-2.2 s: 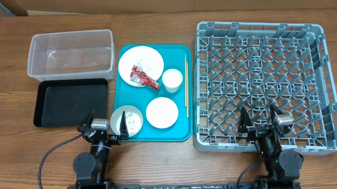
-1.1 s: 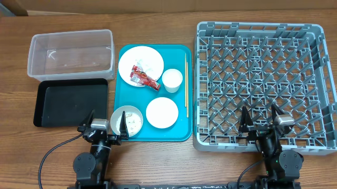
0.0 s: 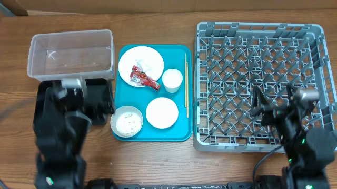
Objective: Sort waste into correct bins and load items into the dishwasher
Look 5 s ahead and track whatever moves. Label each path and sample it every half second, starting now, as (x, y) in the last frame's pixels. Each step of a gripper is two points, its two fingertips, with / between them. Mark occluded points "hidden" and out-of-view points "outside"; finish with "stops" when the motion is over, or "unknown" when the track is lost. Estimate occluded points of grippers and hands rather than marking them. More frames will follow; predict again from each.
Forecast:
red snack wrapper: (145, 78) (145, 78) (145, 78) (151, 82) (145, 65) (102, 62) (93, 66) stops
crumpled white napkin: (144, 65) (144, 65) (144, 65) hidden (141, 37) (91, 47) (80, 56) (75, 60) stops
robot's left gripper: (75, 80)/(108, 80) (105, 43)/(135, 44) (127, 67)/(150, 65) (140, 73)/(147, 72) (136, 48)/(136, 48) (78, 49)/(78, 49) (75, 67)/(82, 55) (67, 51)/(84, 34) (145, 49)/(166, 53) (157, 68)/(171, 72) (164, 77)/(164, 77)
robot's right gripper: (255, 86)/(286, 83) (245, 66)/(273, 67) (233, 73)/(257, 76) (233, 74)/(256, 77) stops

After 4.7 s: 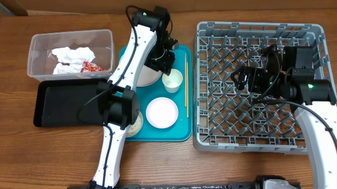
white cup: (172, 80) (172, 81) (171, 51) (174, 55) (176, 59) (174, 65) (179, 65) (177, 65) (183, 63) (191, 59) (202, 76)
robot's left gripper: (159, 71)/(169, 74) (165, 78)/(165, 78) (162, 52)/(162, 52) (172, 45)/(172, 45) (176, 47)/(176, 47) (166, 69)/(166, 69) (171, 68)/(171, 68) (171, 68)/(171, 68) (172, 68)/(172, 68) (172, 71)/(172, 67) (156, 63)/(157, 60)
robot's right gripper: (232, 76)/(255, 79) (231, 76)/(254, 79) (210, 63)/(226, 62) (193, 60)/(204, 54) (197, 56)/(207, 49) (201, 62)/(204, 52) (185, 67)/(190, 59) (181, 68)/(186, 61) (179, 71)/(184, 65) (182, 68)/(187, 63) (214, 78)/(225, 82)

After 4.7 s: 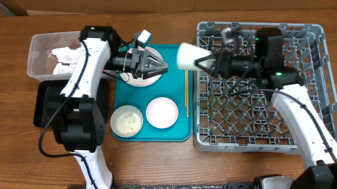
white cup: (194, 57) (207, 88) (220, 119) (216, 124) (210, 132) stops
grey bowl: (126, 121) (126, 121) (126, 121) (126, 121) (126, 121) (126, 121) (126, 122) (127, 125) (127, 127) (118, 109) (98, 97)
white rice: (128, 124) (128, 124) (128, 124) (128, 124) (128, 124) (128, 124) (128, 125) (128, 127) (128, 129) (117, 114) (92, 110)
robot's left gripper: (167, 69)/(167, 65) (152, 66)/(155, 64) (138, 73)/(145, 70) (134, 74)/(142, 71) (119, 53)/(130, 51) (123, 85)/(137, 85) (142, 118)/(152, 120) (140, 130)/(149, 132) (142, 130)/(142, 130) (129, 108)/(129, 108) (95, 93)/(95, 93)
robot's right gripper: (196, 63)/(203, 62) (222, 91)/(236, 96) (218, 118)/(235, 122) (210, 123)/(231, 128) (210, 103)/(236, 110) (224, 83)/(253, 91) (224, 81)/(253, 89) stops

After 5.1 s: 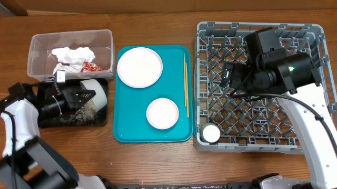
grey bowl: (94, 94) (95, 93) (96, 91) (97, 88) (98, 82) (99, 76) (115, 88) (131, 100) (132, 101) stops
robot's left gripper: (95, 92)/(95, 92) (94, 87)/(94, 87) (93, 86)/(92, 86) (90, 87)/(90, 86) (85, 82)/(85, 82) (104, 73)/(104, 73) (139, 91)/(139, 91) (141, 100)/(144, 100) (132, 87)/(141, 87) (67, 63)/(96, 52) (66, 62)/(95, 51)
robot's right gripper: (223, 79)/(252, 86) (223, 79)/(252, 86) (220, 75)/(249, 83) (220, 77)/(249, 84) (221, 79)/(250, 86) (221, 81)/(250, 88) (221, 80)/(250, 87) (220, 79)/(249, 86) (207, 65)/(235, 71) (149, 88)/(170, 85) (138, 103)/(150, 99)

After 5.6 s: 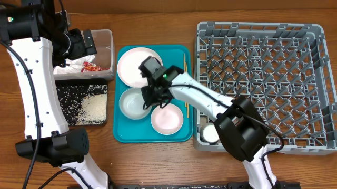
grey bowl: (135, 103) (190, 52) (235, 10) (235, 11) (229, 23) (226, 28) (212, 36) (211, 37) stops
small pink bowl: (167, 119) (167, 119) (167, 119) (167, 119) (167, 119) (167, 119) (167, 119) (167, 119) (167, 119) (172, 110) (192, 80)
robot's right gripper: (151, 99)/(151, 99) (202, 39)/(202, 39) (245, 24)/(245, 24) (239, 20)/(240, 21) (236, 32)/(236, 32) (231, 39)/(235, 39) (210, 45)/(230, 43) (181, 67)/(207, 62) (165, 116)/(185, 111) (173, 117)/(179, 115) (180, 87)/(181, 87)

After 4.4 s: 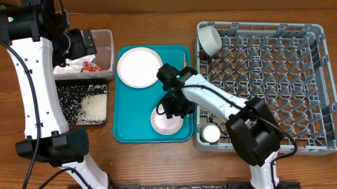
small pink bowl: (167, 119) (186, 88) (208, 60) (240, 50) (236, 52) (236, 53) (236, 55) (228, 60) (217, 70) (212, 75) (211, 76)
robot's right gripper: (169, 117)/(181, 114) (176, 105)/(176, 105) (242, 60)/(242, 60) (250, 57)/(250, 57) (244, 63)/(245, 63) (238, 71)/(238, 71) (246, 65)/(247, 65) (238, 67)/(238, 67) (220, 79)/(229, 78) (205, 83)/(223, 81) (162, 64)/(185, 68)

